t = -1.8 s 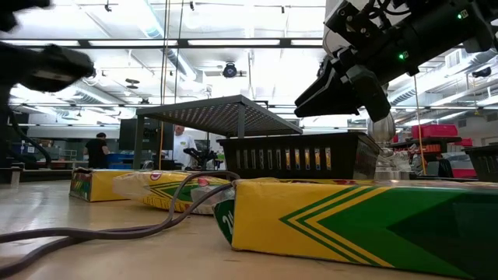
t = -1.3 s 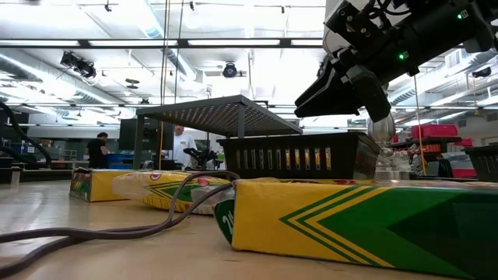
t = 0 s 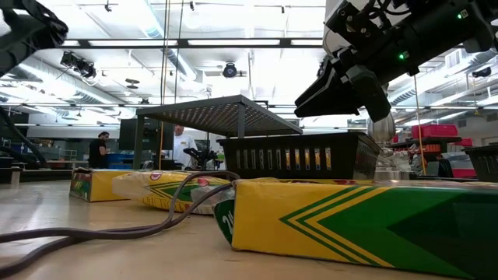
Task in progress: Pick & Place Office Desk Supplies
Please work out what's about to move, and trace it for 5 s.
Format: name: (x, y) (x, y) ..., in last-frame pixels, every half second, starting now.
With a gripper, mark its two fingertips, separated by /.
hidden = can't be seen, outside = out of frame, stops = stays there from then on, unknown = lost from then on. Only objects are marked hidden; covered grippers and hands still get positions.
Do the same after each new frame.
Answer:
robot's right gripper: (295, 113)/(295, 104) (295, 113)/(295, 104) (295, 113)/(295, 104) (294, 114)/(295, 105) (294, 114)/(295, 105) (294, 114)/(295, 105) (294, 114)/(295, 105) (294, 114)/(295, 105) (296, 117)/(296, 107) (298, 119)/(297, 109) (301, 123)/(301, 111)

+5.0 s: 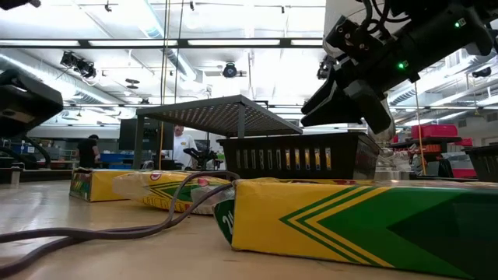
robot's left gripper: outside outside outside outside outside (1, 177)/outside outside outside outside outside outside

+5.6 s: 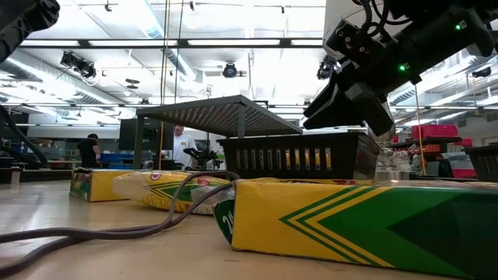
yellow and green crayon box with colored dots: (113, 185) (113, 185) (113, 185) (113, 185) (113, 185) (113, 185) (113, 185) (115, 184) (127, 178) (118, 179) (107, 180)
robot's left gripper: outside outside outside outside (78, 37)/(25, 3) (132, 66)/(89, 8) (152, 145)/(128, 101) (151, 169)/(138, 130) (189, 186)/(183, 154) (139, 201)/(116, 164) (149, 202)/(135, 170)
robot's right gripper: (304, 126)/(304, 115) (304, 126)/(304, 115) (304, 126)/(304, 115) (301, 125)/(300, 115) (292, 86)/(287, 81) (294, 79)/(295, 71) (301, 73)/(301, 64) (303, 71)/(303, 61) stops

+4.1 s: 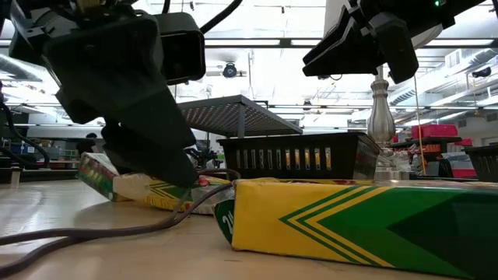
brown cord: (135, 222) (135, 222) (135, 222) (136, 222) (136, 225) (136, 227) (142, 224) (130, 236) (113, 250) stops
yellow and green crayon box with colored dots: (127, 178) (116, 179) (113, 180) (128, 179) (115, 183) (108, 186) stops
yellow plastic Crayola packet: (180, 194) (179, 193) (187, 193) (211, 192) stops
robot's left gripper: (191, 186)/(185, 154) (115, 197)/(81, 152) (167, 200)/(158, 172) (165, 209)/(153, 185) (166, 214)/(151, 208) (194, 229)/(190, 230) (142, 215)/(141, 215) (71, 64)/(71, 64) outside outside (145, 129)/(52, 101)

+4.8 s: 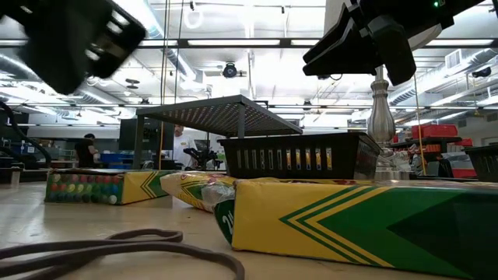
brown cord: (113, 250) (114, 252) (111, 247) (108, 233) (113, 226) hidden hidden hidden hidden hidden hidden
robot's left gripper: (86, 92)/outside (159, 189)/(61, 180) (194, 241)/(130, 261) (152, 250)/(151, 251) (111, 123)/(111, 123) outside outside outside outside outside outside

